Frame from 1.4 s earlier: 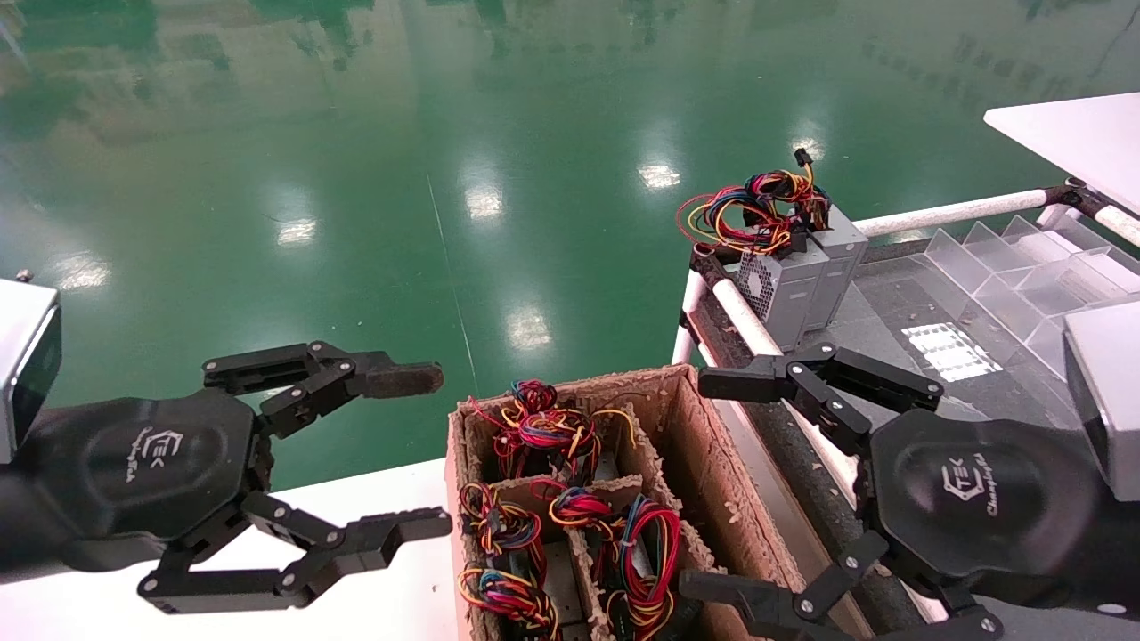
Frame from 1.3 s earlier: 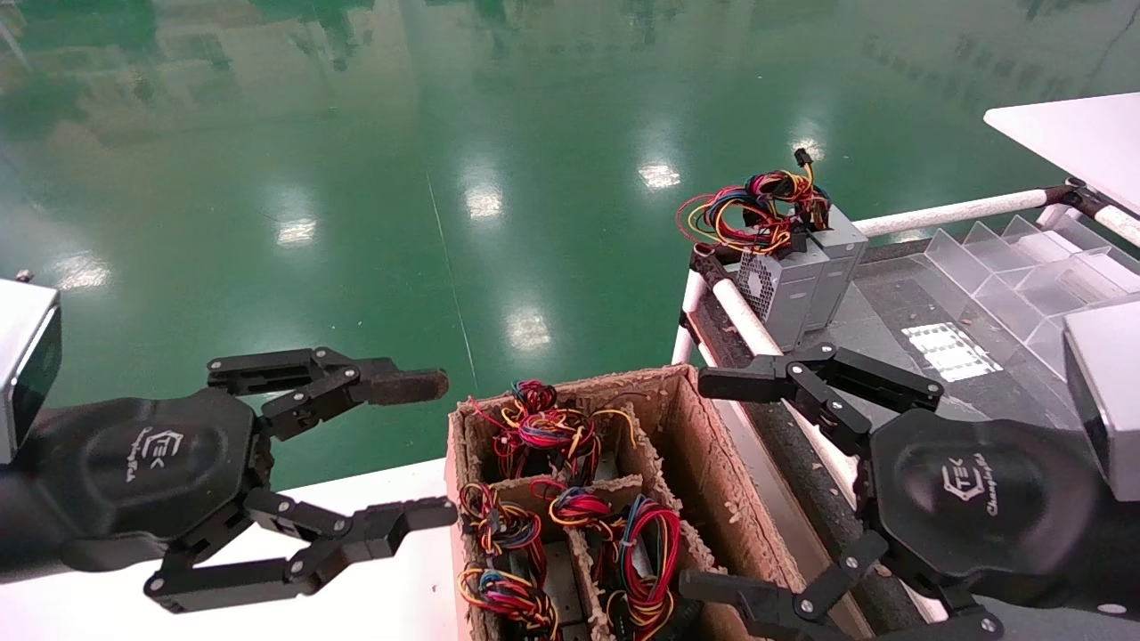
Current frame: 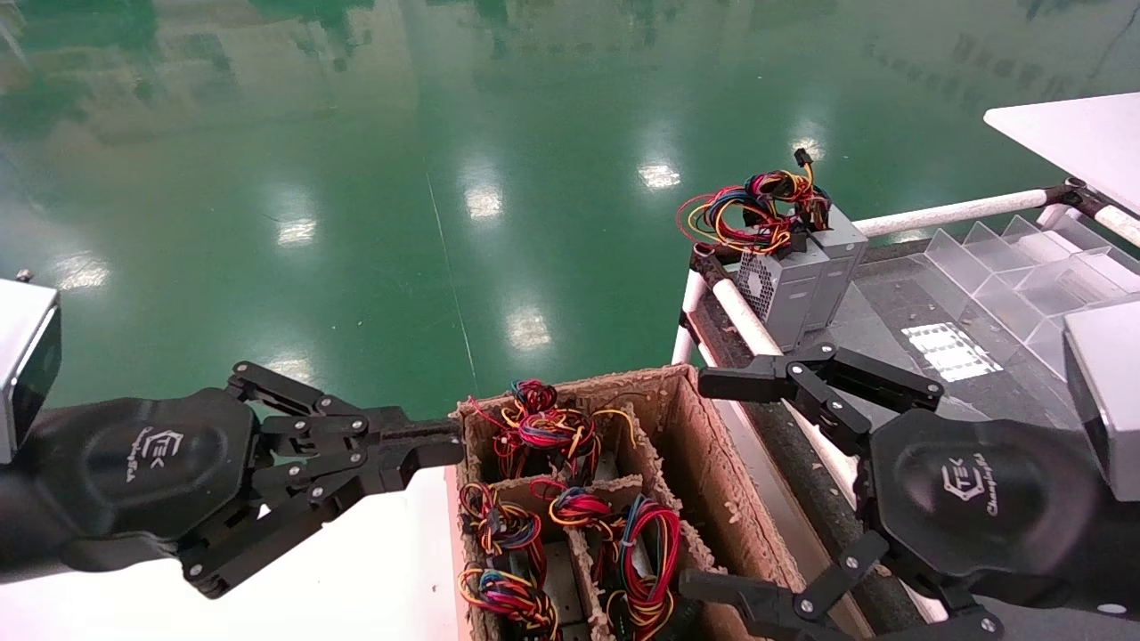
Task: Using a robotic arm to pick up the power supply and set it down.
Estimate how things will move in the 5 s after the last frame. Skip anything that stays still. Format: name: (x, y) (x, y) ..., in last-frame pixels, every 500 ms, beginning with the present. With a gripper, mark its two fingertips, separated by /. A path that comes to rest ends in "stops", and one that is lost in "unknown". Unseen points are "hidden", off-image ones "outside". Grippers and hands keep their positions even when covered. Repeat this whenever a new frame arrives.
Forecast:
gray power supply with colored cables: hidden hidden hidden hidden hidden (655, 632) (687, 573) (791, 431) (921, 316) (959, 277) (936, 263)
robot's left gripper: (464, 445)/(464, 434) (463, 461)/(462, 420) (450, 503)/(449, 387) (432, 537)/(433, 366) (426, 546)/(428, 360) stops
robot's right gripper: (688, 578)/(699, 421) outside/(687, 515) outside/(667, 635) outside outside outside (682, 513)/(683, 504) (815, 277)/(818, 268) (985, 165)/(990, 159) (1012, 155)/(1017, 150) (992, 126)/(997, 121)

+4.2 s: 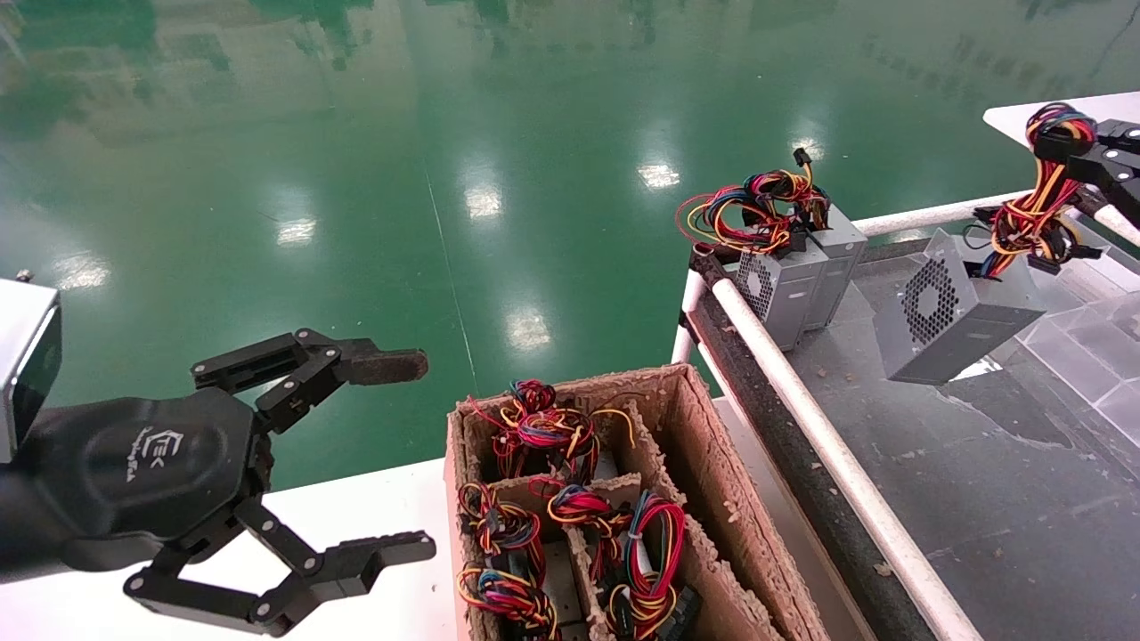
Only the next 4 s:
gray power supply with colored cables: (973, 285) (950, 271) (927, 258) (905, 244) (869, 242) (861, 242) stops
robot's right gripper: (1015, 158)/(1020, 153) (998, 148)/(1004, 143) (991, 116)/(997, 112) (943, 109)/(948, 105) (866, 115)/(871, 111) (847, 130)/(852, 125) (856, 101)/(875, 86) (846, 69)/(895, 37) (807, 108)/(869, 60)

